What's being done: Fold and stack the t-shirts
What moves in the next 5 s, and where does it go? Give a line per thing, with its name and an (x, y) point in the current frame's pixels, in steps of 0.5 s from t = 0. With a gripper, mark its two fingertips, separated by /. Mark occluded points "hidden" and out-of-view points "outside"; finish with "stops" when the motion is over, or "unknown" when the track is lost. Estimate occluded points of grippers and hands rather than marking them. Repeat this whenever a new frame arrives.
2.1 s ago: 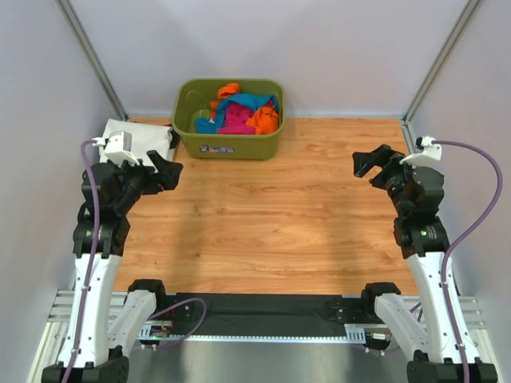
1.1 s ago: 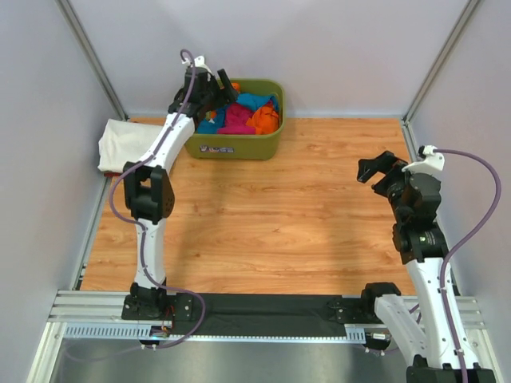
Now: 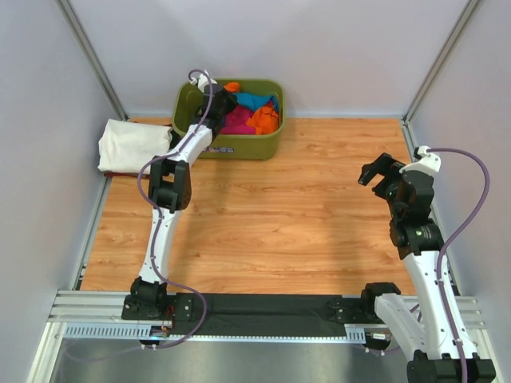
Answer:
blue t-shirt: (236, 110) (224, 94) (199, 91) (200, 182) (240, 266) (256, 258) (259, 253) (259, 253) (262, 251) (268, 246) (274, 240)
robot's left gripper: (235, 97)/(235, 97) (223, 61)/(223, 61) outside (206, 117)/(206, 117) (284, 219)/(284, 219) (312, 189)/(312, 189) (246, 203)/(273, 210) (187, 264)/(211, 254) (201, 260)/(223, 256) (224, 231)/(241, 228) (211, 208)/(230, 204)
robot's right gripper: (365, 166)/(392, 179) (363, 164)/(390, 177) (369, 157)/(397, 169) (359, 163)/(385, 174) (355, 187)/(380, 201) (364, 193)/(390, 209) (344, 201)/(369, 213) (310, 217)/(337, 221) (310, 229)/(335, 233) (319, 219)/(334, 224) (342, 213)/(355, 220)

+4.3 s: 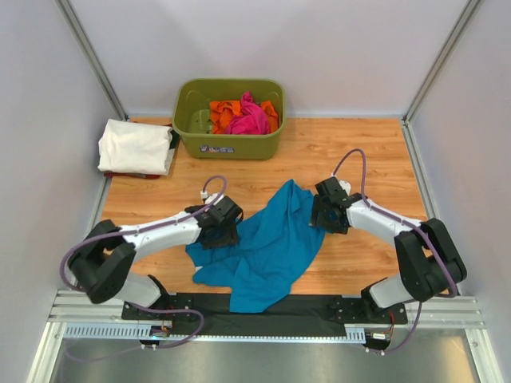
blue t-shirt: (266, 248) (272, 242) (278, 236) (283, 231) (281, 231) (274, 225) (268, 226) (267, 226) (265, 226) (264, 222) (264, 231)
robot's left gripper: (216, 244)/(233, 241) (211, 205)/(228, 200) (228, 220)/(251, 219) (244, 238)/(263, 240) (246, 251)/(246, 251) (212, 247)/(212, 247) (198, 255)/(198, 255) (199, 254)/(199, 254) (196, 254)/(196, 254) (180, 238)/(180, 238) (188, 262)/(190, 261)
robot's right gripper: (314, 226)/(333, 230) (342, 213)/(355, 221) (344, 213)/(357, 221) (347, 217)/(362, 225) (345, 220)/(357, 227) (342, 215)/(351, 220) (331, 226)/(344, 234) (329, 238)/(341, 246) (328, 235)/(328, 235) (367, 197)/(367, 197) (388, 239)/(388, 240)

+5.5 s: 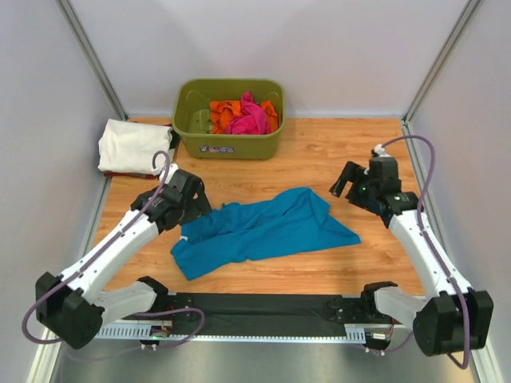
blue t-shirt: (260, 233) (260, 233) (258, 227) (262, 215) (281, 218) (278, 224) (276, 227) (275, 227) (273, 225) (268, 226) (269, 229)
robot's left gripper: (179, 220)/(205, 209) (189, 212)/(210, 201) (206, 208)/(206, 208) (197, 173)/(197, 173) (196, 248)/(217, 244) (189, 216)/(214, 209) (205, 226)/(221, 224) (211, 228)/(211, 228) (186, 190)/(186, 190) (173, 196)/(173, 196) (178, 237)/(178, 237)
robot's right gripper: (332, 190)/(355, 200) (310, 203)/(329, 208) (316, 203)/(316, 203) (337, 169)/(337, 169) (340, 234)/(359, 241) (334, 210)/(359, 219) (332, 214)/(356, 223) (332, 214)/(356, 223) (330, 214)/(352, 223) (319, 208)/(340, 216) (303, 199)/(323, 203)

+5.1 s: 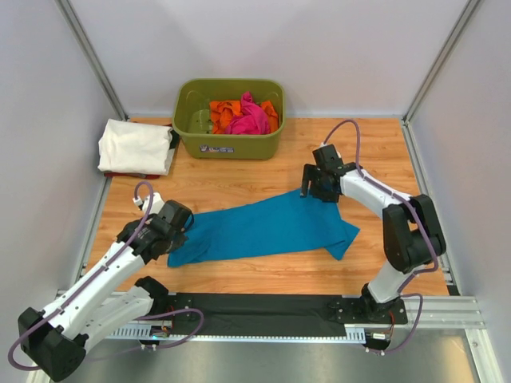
blue t-shirt: (270, 229) (270, 229) (270, 229) (267, 231) (267, 231) (267, 231) (266, 231) (263, 229) (264, 221) (264, 211) (262, 202)
robot's left gripper: (177, 239)/(177, 239) (173, 241)/(173, 241) (173, 241)/(173, 241) (174, 239)/(174, 239) (176, 236)/(176, 236) (176, 236)/(176, 236) (176, 236)/(176, 236) (169, 218)/(169, 218) (165, 190)/(165, 190) (172, 175)/(172, 175) (172, 166)/(172, 166)
robot's right gripper: (303, 196)/(323, 200) (321, 185)/(340, 190) (323, 196)/(327, 198) (329, 204)/(329, 204) (322, 225)/(340, 235) (321, 221)/(336, 229) (322, 227)/(329, 230) (327, 211)/(327, 211) (329, 182)/(329, 182) (329, 164)/(329, 164) (328, 157)/(328, 157)

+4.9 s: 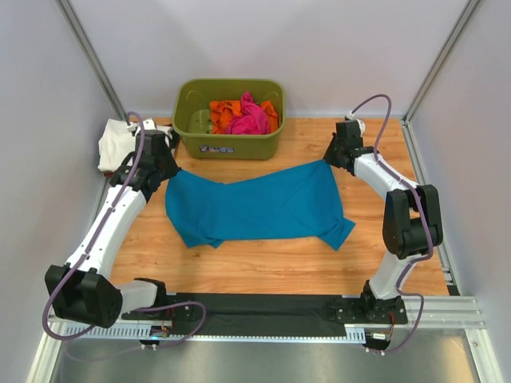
blue t-shirt: (263, 205) (252, 175) (252, 150) (246, 161) (253, 153) (265, 130) (271, 193) (269, 214) (274, 215) (270, 243) (274, 250)
robot's left gripper: (172, 166)/(172, 166) (149, 141)/(149, 141) (108, 99)/(108, 99) (130, 90)/(130, 90) (145, 81)/(145, 81) (91, 74)/(91, 74) (70, 112)/(70, 112) (72, 147)/(72, 147) (62, 183)/(62, 183) (45, 203)/(45, 203) (149, 158)/(149, 158)
robot's right gripper: (328, 159)/(328, 159) (355, 127)/(355, 127) (401, 103)/(401, 103) (382, 105)/(382, 105) (387, 97)/(387, 97) (456, 93)/(456, 93) (488, 119)/(488, 119) (474, 146)/(474, 146) (494, 162)/(494, 162) outside (418, 184)/(418, 184)

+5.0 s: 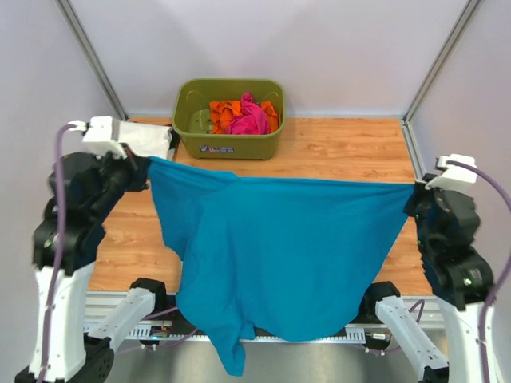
blue t-shirt: (274, 251) (267, 239) (270, 228) (272, 218) (272, 222) (272, 225) (272, 229) (272, 233) (272, 237) stops
robot's left gripper: (149, 158)/(149, 158) (191, 145)/(191, 145) (206, 133)/(206, 133) (212, 122)/(212, 122) (213, 136)/(213, 136) (210, 146)/(210, 146) (209, 159)/(209, 159) (208, 177)/(208, 177) (204, 190)/(204, 190) (203, 194)/(203, 194) (198, 194)/(207, 199)
robot's right gripper: (418, 184)/(418, 184) (377, 175)/(377, 175) (372, 165)/(372, 165) (367, 152)/(367, 152) (370, 157)/(370, 157) (372, 164)/(372, 164) (374, 166)/(374, 166) (372, 176)/(372, 176) (371, 186)/(371, 186) (369, 191)/(369, 191) (363, 193)/(371, 195)

